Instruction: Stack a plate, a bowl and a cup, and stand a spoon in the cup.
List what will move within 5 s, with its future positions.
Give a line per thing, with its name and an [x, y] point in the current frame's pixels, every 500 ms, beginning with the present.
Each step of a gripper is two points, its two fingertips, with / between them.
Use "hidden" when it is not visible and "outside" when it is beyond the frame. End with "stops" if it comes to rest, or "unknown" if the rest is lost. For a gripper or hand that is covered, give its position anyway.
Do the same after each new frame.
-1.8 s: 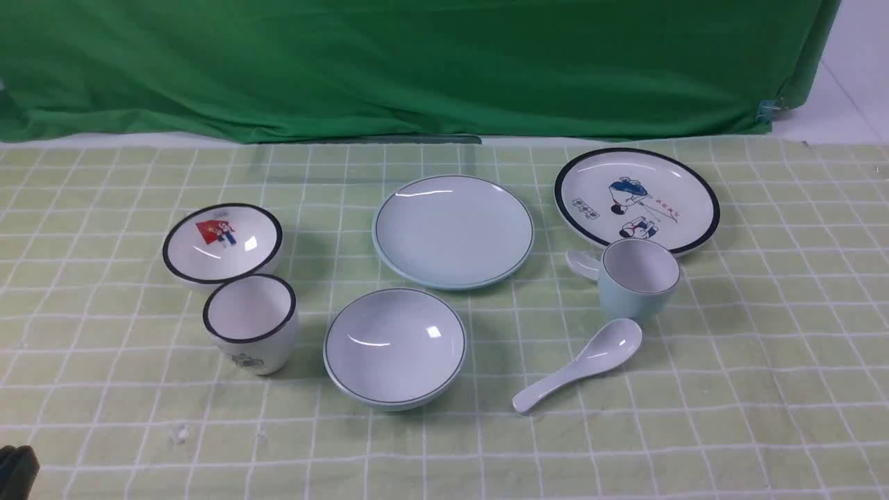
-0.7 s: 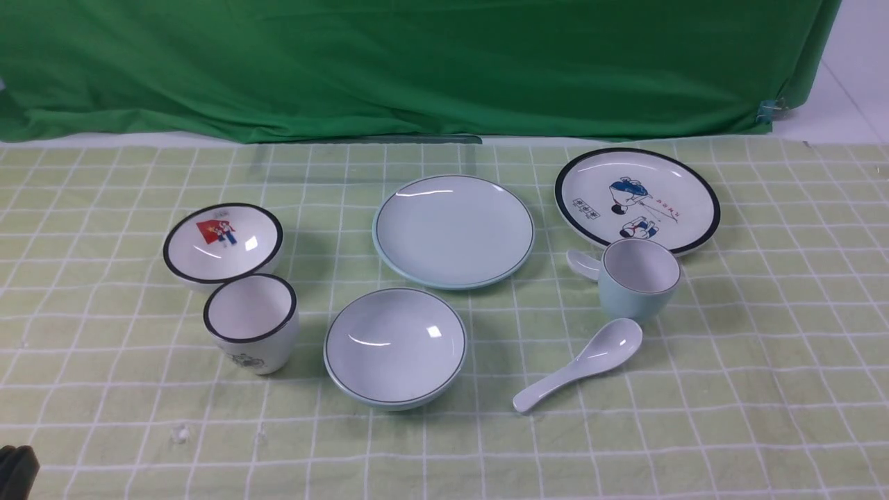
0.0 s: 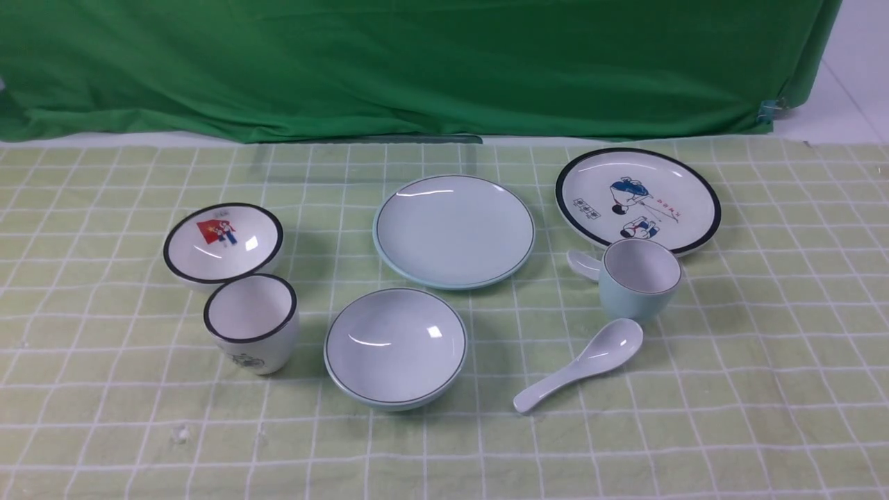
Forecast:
pale blue bowl: [394, 349] [394, 349] [394, 349] [393, 349] [390, 350] [399, 351] [399, 351] [435, 311] [441, 253] [444, 219] [443, 219]
robot's left gripper: outside outside [38, 190]/[38, 190] [316, 319]/[342, 323] [351, 383]/[403, 393] [371, 342]/[406, 349] [348, 313]/[390, 333] [389, 277]/[389, 277] [402, 198]/[403, 198] [381, 148]/[415, 158] outside
robot's right gripper: outside outside outside [787, 441]/[796, 436] [740, 475]/[756, 462] [731, 466]/[749, 451] [725, 461]/[746, 444] [720, 454]/[743, 436] [691, 403]/[715, 386] [674, 269]/[715, 255] [647, 250]/[687, 240]

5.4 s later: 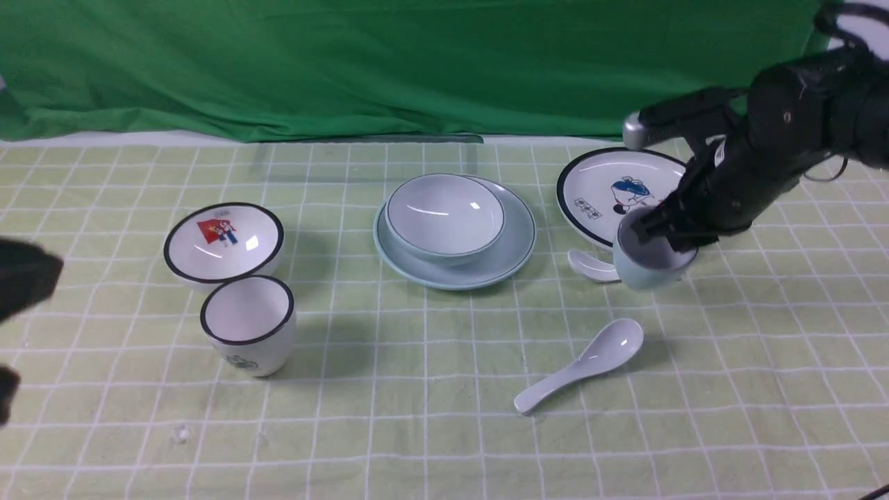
pale blue cup: [654, 249] [467, 175] [463, 208] [460, 212] [449, 210] stops
plain pale ceramic spoon: [583, 364] [583, 364] [583, 364] [583, 364] [583, 364] [583, 364] [583, 364] [579, 362] [560, 353] [498, 264] [427, 155]
robot's left gripper: [41, 265]/[41, 265] [136, 381]/[137, 382] [141, 358]/[141, 359] [140, 357]/[141, 358] [140, 357]/[141, 358] [140, 357]/[141, 358] [140, 358]/[141, 358] [141, 359]/[141, 359] [141, 359]/[141, 360] [141, 346]/[142, 347] [142, 348]/[143, 348]
robot's right gripper: [672, 243]/[680, 240] [490, 160]/[497, 155] [480, 190]/[487, 186] [477, 198]/[484, 193] [464, 198]/[490, 183] [468, 198]/[508, 176] [525, 223]/[550, 185] [576, 400]/[572, 364] [555, 372]/[555, 357] [432, 184]/[438, 178] [414, 134]/[421, 130]

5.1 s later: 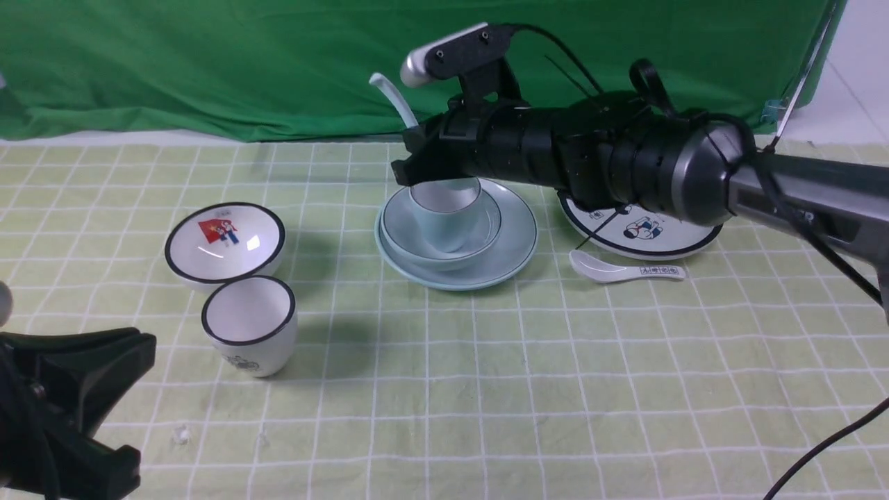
plain pale ceramic spoon: [413, 133] [417, 171] [418, 186] stops
robot's left gripper: [142, 348]/[143, 348] [138, 346]/[139, 346] [139, 345]/[139, 345] [140, 344]/[140, 344] [140, 344]/[141, 344] [140, 344]/[141, 344] [140, 344]/[140, 344] [140, 344]/[141, 345] [114, 422]/[115, 422] [68, 461]/[69, 461] [59, 459]/[60, 459]
robot's right gripper: [415, 137]/[423, 133] [417, 79]/[430, 69] [824, 10]/[825, 8] outside [802, 492]/[803, 490] outside outside outside outside stops

